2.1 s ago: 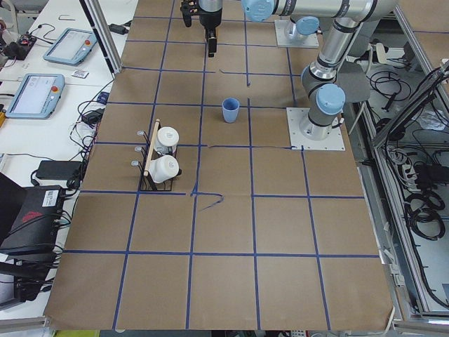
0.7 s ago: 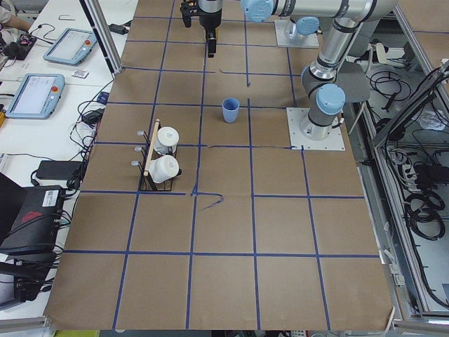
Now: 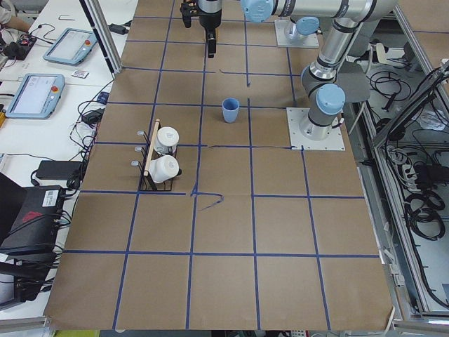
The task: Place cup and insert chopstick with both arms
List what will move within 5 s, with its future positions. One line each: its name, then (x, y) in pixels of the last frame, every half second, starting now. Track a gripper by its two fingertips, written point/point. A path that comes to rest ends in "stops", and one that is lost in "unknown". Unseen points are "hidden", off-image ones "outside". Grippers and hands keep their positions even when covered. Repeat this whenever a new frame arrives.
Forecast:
light blue cup: (230, 110) (230, 110) (230, 110) (230, 110) (230, 110) (230, 110) (228, 106) (213, 82) (200, 61) (198, 59) (196, 59)
right gripper: (211, 58)/(213, 53) (214, 72)/(215, 68) (218, 87)/(218, 82) (221, 99)/(221, 94) (226, 103)/(226, 98) (230, 107)/(230, 102) (228, 100)/(228, 97) (213, 75)/(213, 73) (199, 53)/(200, 51) stops

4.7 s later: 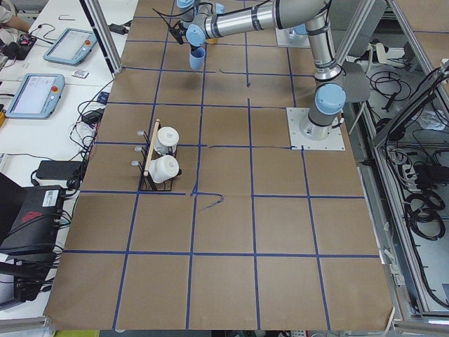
pink chopstick: hidden hidden hidden hidden (192, 28) (193, 34) (193, 41) (194, 46) stops
right gripper: (196, 51)/(197, 49) (196, 53)/(198, 50) (197, 53)/(200, 50) (204, 49)/(206, 45) (209, 46)/(211, 42) (212, 48)/(213, 44) (215, 50)/(216, 46) (217, 52)/(218, 47) (219, 53)/(220, 49) (220, 54)/(222, 50) (221, 55)/(223, 51)

